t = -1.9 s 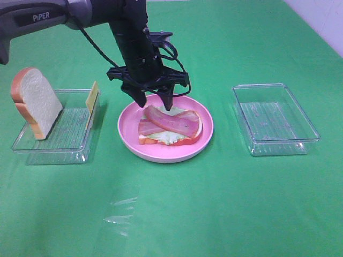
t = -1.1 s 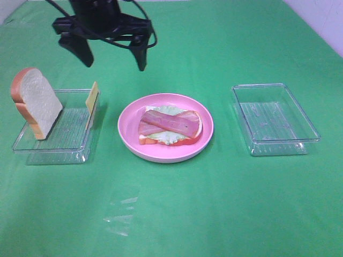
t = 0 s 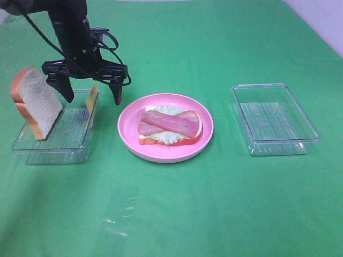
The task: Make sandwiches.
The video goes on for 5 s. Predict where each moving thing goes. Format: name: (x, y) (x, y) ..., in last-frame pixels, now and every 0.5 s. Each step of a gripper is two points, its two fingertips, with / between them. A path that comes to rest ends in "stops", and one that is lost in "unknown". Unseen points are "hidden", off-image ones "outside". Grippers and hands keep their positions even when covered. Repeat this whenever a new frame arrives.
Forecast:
yellow cheese slice: (92, 104) (92, 104) (91, 105) (110, 85) (129, 65) (150, 83) (172, 101) (184, 114) (177, 116) (171, 118) (170, 118)
black robot gripper: (70, 102)/(118, 105) (82, 104)/(101, 105) (87, 103)/(95, 105) (108, 84)/(114, 85) (129, 64)/(132, 64) (146, 82)/(149, 82) (163, 100)/(166, 100) (166, 108)/(175, 108) (140, 95)/(168, 97) (115, 82)/(160, 87) (69, 84)/(114, 88)

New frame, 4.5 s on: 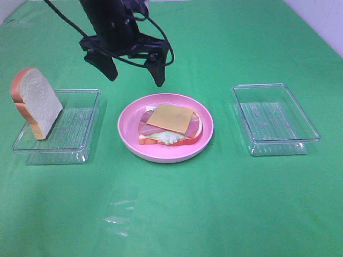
white bread slice: (36, 103) (36, 103) (36, 103) (36, 103) (38, 103) (40, 102) (38, 74) (39, 65) (98, 77) (160, 97) (174, 108)
black robot gripper: (113, 81)/(160, 86) (66, 84)/(111, 88) (19, 87)/(62, 89) (7, 96)/(57, 97) (20, 95)/(43, 99) (26, 95)/(42, 99) (23, 66)/(39, 70) (17, 59)/(36, 59) (78, 81)/(95, 72) (143, 102)/(157, 92) (158, 113)/(171, 104)

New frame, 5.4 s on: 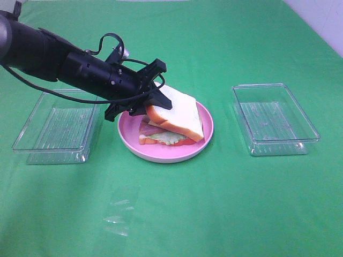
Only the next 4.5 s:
white bread slice: (175, 111) (169, 114) (165, 120) stops
black robot gripper: (159, 117)/(171, 108) (138, 108)/(175, 89) (65, 84)/(113, 78) (4, 92)/(14, 89) outside outside outside outside outside outside

